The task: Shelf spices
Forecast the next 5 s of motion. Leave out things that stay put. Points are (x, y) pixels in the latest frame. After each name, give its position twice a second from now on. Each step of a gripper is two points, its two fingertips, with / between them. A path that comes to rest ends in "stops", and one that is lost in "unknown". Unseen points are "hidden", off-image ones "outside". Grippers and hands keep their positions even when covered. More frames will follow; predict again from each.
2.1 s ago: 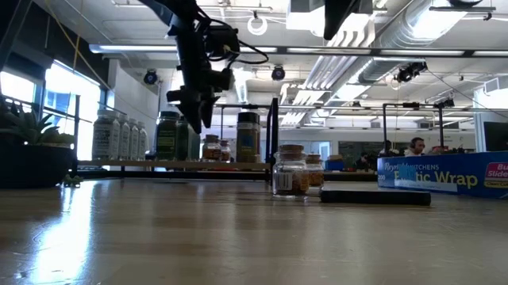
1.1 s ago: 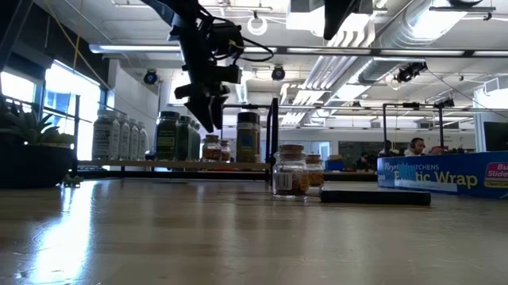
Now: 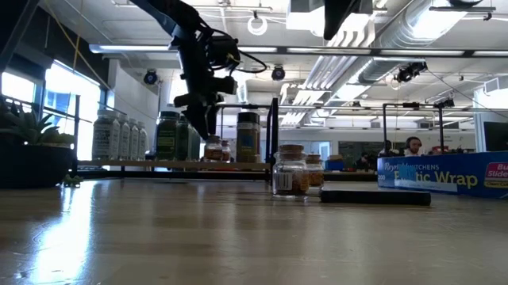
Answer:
robot's left gripper: (213, 136)/(205, 139) (211, 133)/(205, 138) (222, 126)/(217, 130) (221, 131)/(216, 136) (223, 122)/(218, 127) (218, 129)/(213, 135) (220, 128)/(215, 134) (218, 129)/(213, 136) (221, 133)/(216, 140) (221, 134)/(215, 140) (221, 110)/(216, 115)

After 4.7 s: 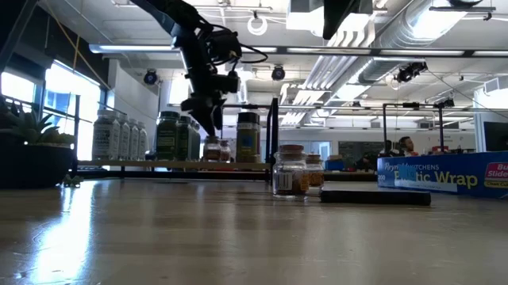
robot's left gripper: (220, 129)/(213, 136) (217, 108)/(211, 113) (210, 132)/(201, 135) (211, 140)/(202, 145) (215, 140)/(207, 146) (218, 139)/(211, 145) (218, 131)/(210, 138) (185, 78)/(180, 76) (138, 111)/(137, 111) (151, 126)/(150, 128) (160, 130)/(160, 131)
robot's right gripper: (324, 40)/(324, 40) (324, 39)/(324, 39) (323, 39)/(323, 39) (323, 39)/(323, 39) (323, 39)/(323, 39) (323, 39)/(323, 39) (323, 39)/(323, 39) (321, 38)/(321, 38) (311, 35)/(311, 35) (309, 34)/(309, 34) (308, 34)/(308, 34)

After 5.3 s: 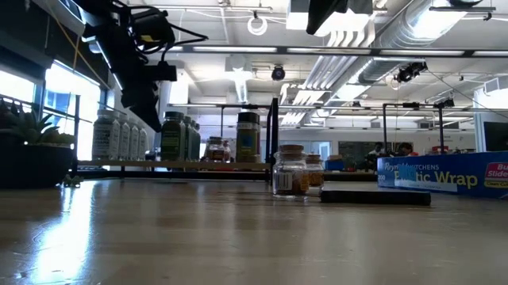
small corked glass jar with orange spice: (313, 171) (313, 171) (313, 171) (313, 171) (313, 171) (313, 171) (313, 171) (313, 171) (311, 171) (307, 171) (271, 133)
robot's left gripper: (160, 131)/(160, 131) (162, 131)/(162, 131) (152, 129)/(152, 129) (161, 129)/(161, 129) (163, 128)/(163, 129) (156, 101)/(156, 101) (183, 10)/(182, 8) outside outside (190, 21)/(180, 8) (187, 48)/(181, 37)
robot's right gripper: (307, 34)/(307, 34) (306, 34)/(306, 34) (306, 33)/(306, 33) (307, 33)/(307, 33) (307, 33)/(307, 33) (309, 35)/(309, 35) (337, 80)/(340, 83) (306, 132)/(323, 136) (296, 152)/(315, 154) (293, 174)/(310, 174) (256, 127)/(268, 131)

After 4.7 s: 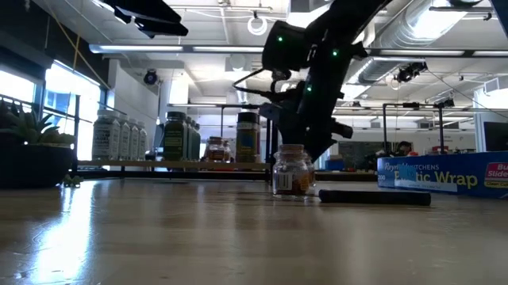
small corked glass jar with orange spice: (304, 170) (248, 108) (167, 167) (154, 168) (143, 169) (143, 169) (143, 169) (142, 169) (117, 131) (120, 121) (130, 132)
robot's left gripper: (189, 32)/(182, 22) (166, 80)/(156, 71) (145, 53)/(136, 46) (140, 60)/(135, 55) (131, 97)/(134, 91) (139, 136)/(158, 127) (132, 165)/(156, 161) (138, 173)/(156, 171) (114, 145)/(122, 143) (125, 121)/(122, 123) (140, 133)/(134, 136)
robot's right gripper: (286, 170)/(298, 171) (234, 107)/(247, 112) (154, 157)/(170, 158) (138, 136)/(168, 139) (216, 81)/(238, 80) (229, 36)/(254, 41) (230, 17)/(257, 18) (229, 23)/(256, 23) (229, 20)/(257, 23) stops

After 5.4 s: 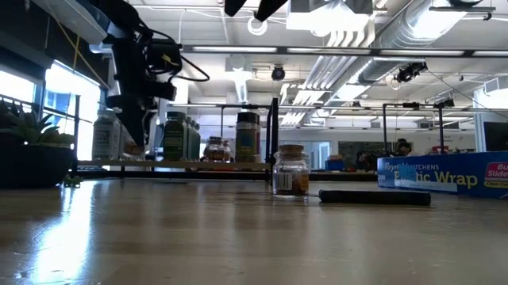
small corked glass jar with orange spice: (134, 142) (138, 145) (138, 146) (138, 146) (138, 146) (140, 147) (144, 147) (145, 147) (146, 147) (151, 148) (153, 148)
robot's left gripper: (146, 143)/(142, 145) (148, 144)/(143, 147) (148, 144)/(144, 147) (150, 142)/(145, 146) (140, 118)/(137, 121) (121, 125)/(121, 125) (131, 140)/(131, 140) (134, 136)/(134, 136) (136, 138)/(136, 138) (139, 140)/(139, 140) (146, 141)/(146, 141)

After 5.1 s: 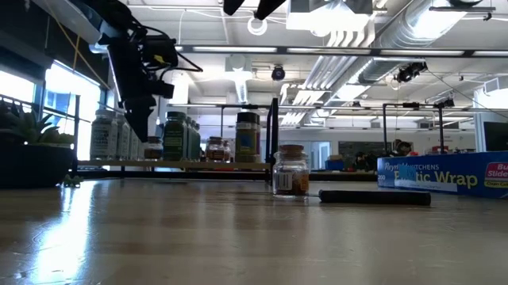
robot's left gripper: (145, 141)/(145, 141) (153, 140)/(153, 140) (156, 139)/(156, 139) (157, 137)/(157, 137) (155, 109)/(155, 109) (100, 87)/(100, 87) (116, 94)/(116, 94) (114, 107)/(114, 107) (115, 109)/(115, 109) (116, 110)/(116, 110) (111, 116)/(111, 116)

